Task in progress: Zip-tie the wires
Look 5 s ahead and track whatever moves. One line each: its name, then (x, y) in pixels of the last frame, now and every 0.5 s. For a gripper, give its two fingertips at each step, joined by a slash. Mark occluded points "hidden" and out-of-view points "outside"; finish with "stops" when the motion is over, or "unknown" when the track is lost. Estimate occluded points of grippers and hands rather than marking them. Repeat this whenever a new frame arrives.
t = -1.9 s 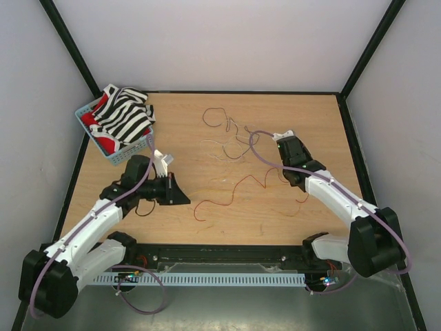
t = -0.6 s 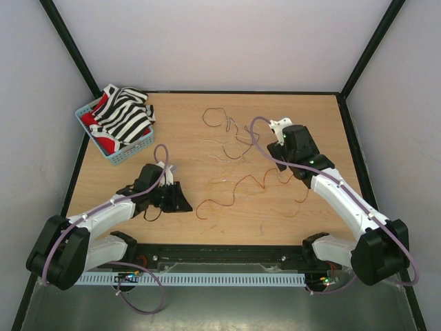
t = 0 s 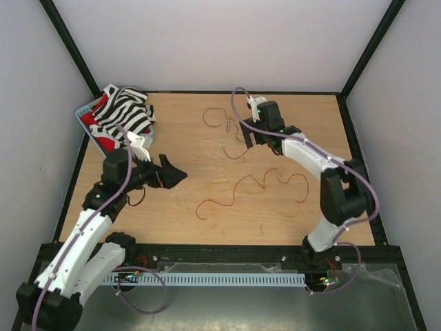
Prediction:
dark purple wire: (231, 130) (231, 130) (230, 129) (229, 109) (239, 93) (243, 118) (240, 125) (238, 127) (234, 126) (214, 122) (208, 121)
robot's left gripper: (169, 171)/(186, 174) (159, 163)/(178, 171) (160, 163)/(178, 171) (162, 140)/(182, 148) (174, 122)/(191, 130) (209, 103)/(219, 119) (240, 111)/(246, 123) (246, 110)/(247, 113) (249, 111)/(249, 112) (216, 91)/(217, 91) (214, 91)/(214, 91)
robot's right gripper: (249, 139)/(269, 131) (244, 138)/(256, 134) (250, 130)/(250, 130) (250, 73)/(250, 73) (254, 31)/(254, 31) (243, 73)/(243, 73) (244, 84)/(244, 84) (242, 89)/(242, 89) (241, 88)/(242, 87) (252, 108)/(274, 97) (229, 158)/(243, 140)

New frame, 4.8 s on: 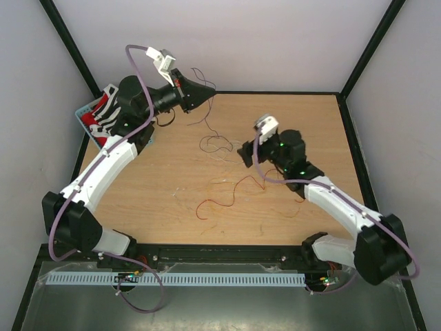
dark purple wire: (209, 121) (208, 121) (203, 118) (189, 113) (194, 112) (217, 114) (233, 129) (242, 153) (252, 176) (256, 177) (260, 178)
robot's left gripper: (214, 89)/(214, 89) (213, 90)/(213, 91) (212, 91)/(212, 91) (174, 79)/(174, 80) (150, 108)/(150, 108) (149, 126)/(150, 126) (158, 137)/(158, 137) (196, 180)/(196, 180) (207, 198)/(208, 198) (205, 206)/(206, 206) (191, 197)/(200, 198)
robot's right gripper: (238, 150)/(255, 136) (223, 163)/(233, 143) (214, 153)/(220, 139) (221, 135)/(221, 135) (263, 90)/(263, 90) (323, 101)/(323, 101) (350, 125)/(350, 125) (351, 153)/(351, 153) (344, 164)/(346, 164) (331, 156)/(347, 159) (290, 143)/(308, 144)

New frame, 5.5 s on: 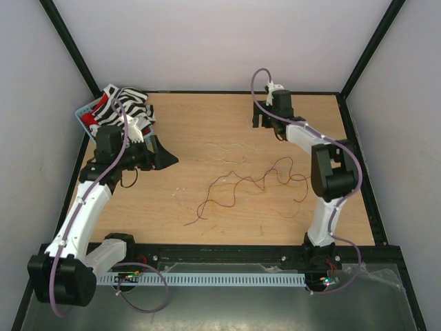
white wire: (236, 146) (236, 146) (236, 143) (239, 132) (256, 128) (257, 130) (252, 134) (250, 136) (237, 129) (218, 126) (207, 130)
robot's left gripper: (164, 159)/(178, 159) (162, 158)/(175, 158) (163, 158)/(176, 158) (163, 140)/(176, 139) (189, 105)/(198, 105) (232, 98)/(240, 99) (248, 91)/(255, 91) (259, 94)/(260, 94) (232, 78)/(232, 78) (194, 76)/(194, 76) (179, 85)/(179, 85)
robot's right gripper: (253, 120)/(271, 119) (241, 122)/(255, 119) (248, 123)/(248, 123) (257, 81)/(257, 81) (265, 76)/(265, 76) (259, 92)/(259, 92) (255, 101)/(255, 101) (254, 105)/(254, 105) (252, 118)/(269, 103) (241, 143)/(257, 134) (228, 152)/(244, 144)

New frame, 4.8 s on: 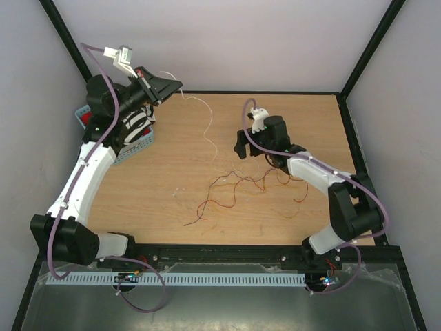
white wire: (207, 130) (207, 131) (206, 132) (203, 135) (196, 141) (191, 144) (192, 145) (193, 146) (193, 146) (192, 147) (193, 154)
robot's left gripper: (181, 82)/(181, 82) (174, 88)/(174, 88) (169, 90)/(169, 90) (166, 92)/(167, 92) (158, 95)/(158, 95) (150, 100)/(151, 100) (150, 101)/(151, 101) (151, 102)/(151, 102) (150, 103)/(151, 103) (149, 103)/(149, 103) (150, 116)/(150, 116)
robot's right gripper: (234, 149)/(251, 142) (228, 160)/(241, 154) (229, 170)/(237, 165) (228, 166)/(234, 163) (229, 155)/(229, 155) (229, 142)/(229, 142) (229, 158)/(231, 156) (221, 152)/(230, 147) (224, 163)/(232, 157) (227, 163)/(227, 163) (224, 133)/(224, 133)

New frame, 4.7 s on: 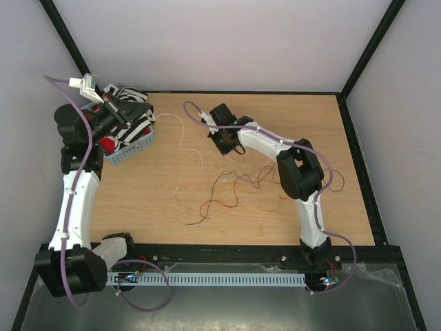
white wire: (191, 148) (196, 156) (206, 152) (214, 131) (222, 130) (254, 169) (266, 182) (269, 195) stops
robot's left gripper: (148, 104)/(148, 104) (151, 121)/(151, 121) (143, 118)/(143, 118) (137, 119)/(137, 118) (125, 107)/(125, 107) (164, 124)/(164, 124) (192, 149)/(193, 149) (193, 180)/(193, 180) (181, 183)/(190, 178) (216, 188)/(223, 197) (238, 193)/(246, 202)
robot's right gripper: (223, 153)/(223, 153) (228, 137)/(228, 137) (257, 90)/(257, 90) (282, 79)/(282, 79) (329, 74)/(329, 74) (378, 130)/(378, 130) (397, 146)/(397, 146) (377, 148)/(378, 149) (339, 133)/(356, 138) (291, 156)/(306, 157) (293, 153)/(312, 154)

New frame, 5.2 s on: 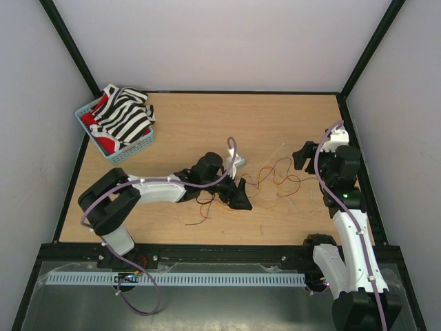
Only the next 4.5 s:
red wire: (250, 187) (250, 187) (250, 187) (250, 186) (246, 182) stops
dark purple wire: (266, 179) (266, 179) (266, 179) (265, 179) (259, 177) (254, 174) stops
white wire: (269, 197) (269, 197) (269, 197) (267, 196) (261, 191) (256, 188) stops
robot's left gripper: (243, 199)/(252, 208) (244, 200)/(254, 209) (237, 206)/(247, 214) (213, 206)/(228, 210) (186, 188)/(203, 187) (176, 179)/(193, 176) (174, 165)/(192, 162) (165, 151)/(182, 152) stops
robot's right gripper: (294, 153)/(312, 154) (295, 153)/(314, 153) (296, 152)/(316, 153) (297, 152)/(318, 153) (298, 153)/(319, 153) (294, 154)/(314, 155) (291, 152)/(308, 157) (279, 134)/(294, 138) (277, 142)/(288, 144) (278, 141)/(286, 143)

